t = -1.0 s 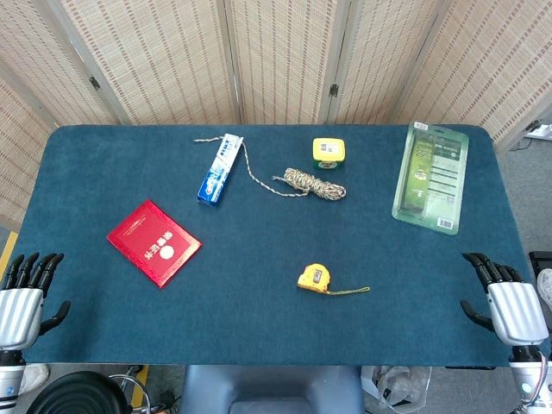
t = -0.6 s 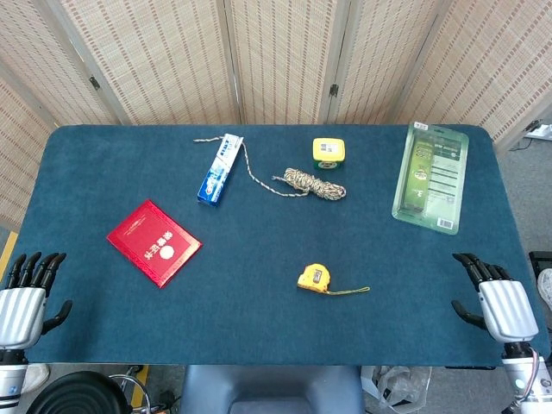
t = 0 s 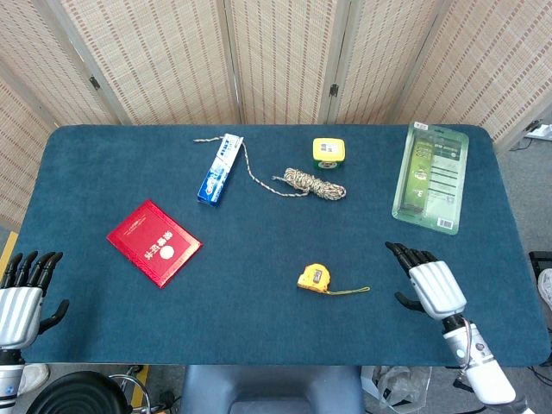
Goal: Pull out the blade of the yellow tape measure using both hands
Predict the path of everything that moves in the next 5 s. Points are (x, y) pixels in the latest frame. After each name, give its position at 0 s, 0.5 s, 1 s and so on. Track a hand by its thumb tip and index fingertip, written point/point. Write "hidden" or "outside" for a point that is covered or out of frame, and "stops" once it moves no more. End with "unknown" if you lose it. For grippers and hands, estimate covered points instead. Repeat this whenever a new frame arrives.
yellow tape measure: (315, 279) (315, 279) (315, 279) (316, 273) (316, 273) (312, 271) (296, 261) (269, 245) (249, 240) (236, 238) (233, 238)
left robot hand: (67, 301)/(61, 253) (66, 303)/(61, 254) (63, 304)/(58, 255) (62, 304)/(57, 256) (62, 304)/(57, 256) (70, 299)/(67, 251) (104, 281)/(103, 233) (160, 259)/(157, 208) (200, 255)/(197, 205) (214, 251)/(206, 205) (215, 249)/(206, 204)
right robot hand: (396, 294)/(386, 243) (346, 303)/(325, 250) (318, 297)/(295, 248) (323, 286)/(301, 237) (320, 290)/(301, 253) (315, 286)/(301, 255) (299, 276)/(287, 246) (271, 261)/(261, 230) (250, 255)/(242, 225) (238, 254)/(230, 224) (236, 254)/(227, 224)

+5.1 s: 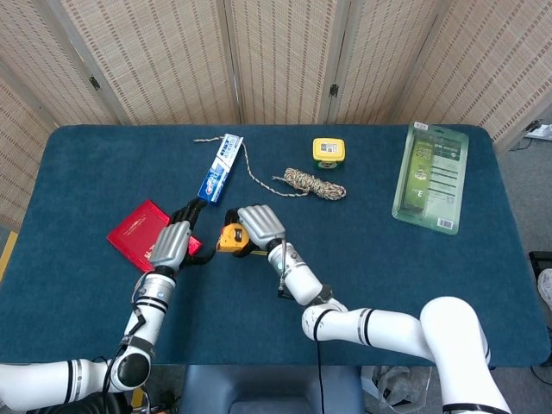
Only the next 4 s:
yellow tape measure: (233, 238) (233, 235) (231, 236) (236, 237) (241, 234) (246, 231) (260, 228) (289, 224) (324, 221)
left robot hand: (215, 249)/(205, 204) (216, 249)/(208, 204) (221, 250)/(214, 205) (219, 243)/(208, 204) (212, 237)/(207, 217) (201, 232)/(202, 228) (179, 227)/(181, 224) (153, 224)/(155, 221) (133, 224)/(135, 221)
right robot hand: (235, 254)/(227, 224) (235, 252)/(227, 222) (233, 253)/(225, 222) (238, 253)/(229, 223) (242, 250)/(235, 220) (248, 247)/(240, 217) (262, 244)/(253, 214) (291, 240)/(282, 210) (325, 237)/(317, 206)

